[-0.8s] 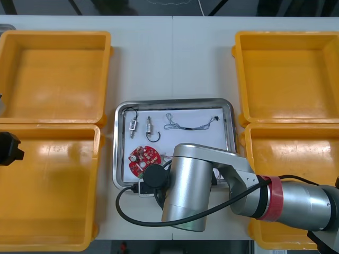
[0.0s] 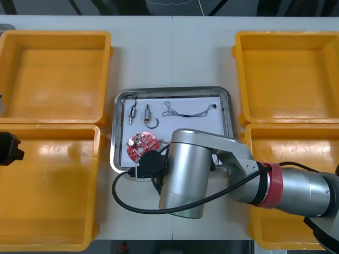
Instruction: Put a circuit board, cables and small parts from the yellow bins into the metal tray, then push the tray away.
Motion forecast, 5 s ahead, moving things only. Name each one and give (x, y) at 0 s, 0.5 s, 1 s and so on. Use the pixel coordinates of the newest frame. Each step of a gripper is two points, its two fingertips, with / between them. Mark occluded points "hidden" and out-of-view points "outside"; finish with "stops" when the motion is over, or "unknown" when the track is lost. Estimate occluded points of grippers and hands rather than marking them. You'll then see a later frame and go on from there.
metal tray: (173, 129) (173, 116) (176, 99) (174, 86) (172, 78) (174, 68) (174, 59) (175, 52) (175, 51) stops
round red circuit board: (142, 147) (143, 134) (147, 116) (145, 100) (143, 92) (145, 83) (146, 72) (147, 66) stops
gray bundled cable: (189, 111) (187, 98) (192, 83) (191, 72) (188, 64) (189, 55) (191, 46) (191, 40) (190, 39) stops
multicolored cable: (191, 149) (192, 134) (195, 117) (191, 105) (190, 96) (191, 86) (190, 77) (190, 71) (191, 69) stops
small metal part with black wire: (132, 111) (131, 101) (137, 85) (138, 71) (137, 64) (138, 55) (140, 45) (141, 39) (140, 38) stops
small metal part with hooked wire: (149, 116) (148, 105) (154, 88) (154, 75) (152, 67) (153, 58) (154, 49) (155, 43) stops
robot's right gripper: (178, 172)/(178, 167) (180, 155)/(180, 150) (183, 138)/(182, 134) (179, 123)/(179, 119) (176, 115)/(176, 110) (175, 103)/(175, 99) (173, 90)/(174, 86) (172, 86)/(173, 82) (176, 82)/(176, 79) (177, 86)/(178, 70) (181, 92)/(183, 74)

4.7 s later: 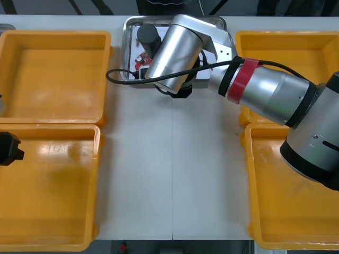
robot's right gripper: (179, 89)/(179, 73) (188, 101)/(190, 83) (195, 112)/(206, 95) (238, 110)/(254, 102) (286, 115)/(305, 111) (319, 131)/outside (323, 145)/outside (326, 150)/outside (327, 154)/outside stops

